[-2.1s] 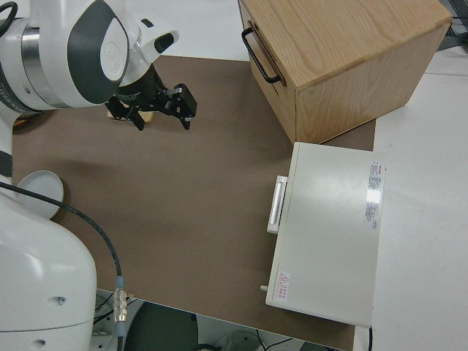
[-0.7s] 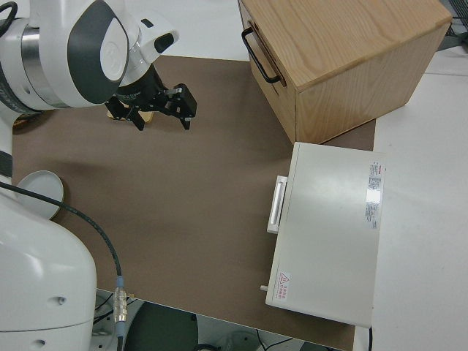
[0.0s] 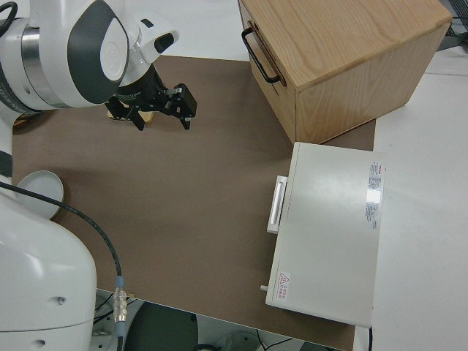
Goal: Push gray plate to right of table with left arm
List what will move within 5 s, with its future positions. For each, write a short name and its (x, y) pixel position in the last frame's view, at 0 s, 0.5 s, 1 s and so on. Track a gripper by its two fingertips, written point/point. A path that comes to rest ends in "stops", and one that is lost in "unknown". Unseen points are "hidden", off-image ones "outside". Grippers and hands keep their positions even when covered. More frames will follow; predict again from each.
gray plate: (39, 196) (39, 196) (39, 196) (39, 196) (39, 196) (39, 196) (39, 196) (41, 196) (43, 195) (45, 195) (55, 194)
left gripper: outside outside outside outside outside (29, 178)/(27, 183) (32, 182)/(30, 187) (33, 182)/(31, 187) (34, 183)/(32, 188) (36, 183)/(33, 188) (43, 184)/(41, 189)

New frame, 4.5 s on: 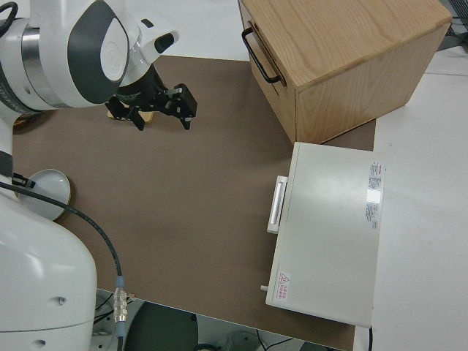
gray plate: (45, 195) (54, 195) (64, 194) (74, 193) (91, 196) (108, 199) (122, 200) (136, 199) (149, 199) stops
left gripper: (35, 183)/(33, 188) (42, 184)/(40, 189) (49, 185)/(47, 190) (57, 186)/(55, 192) (71, 188)/(70, 196) (86, 190)/(86, 200) (100, 190)/(99, 201) (113, 189)/(112, 201) (127, 188)/(125, 201) (106, 167)/(93, 173) (85, 145)/(61, 146)

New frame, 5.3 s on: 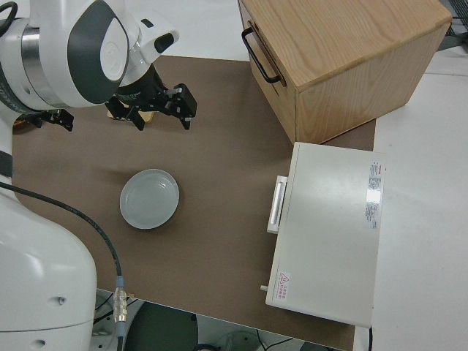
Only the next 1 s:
left gripper: (71, 131)/(39, 127) (54, 96)/(22, 94) outside

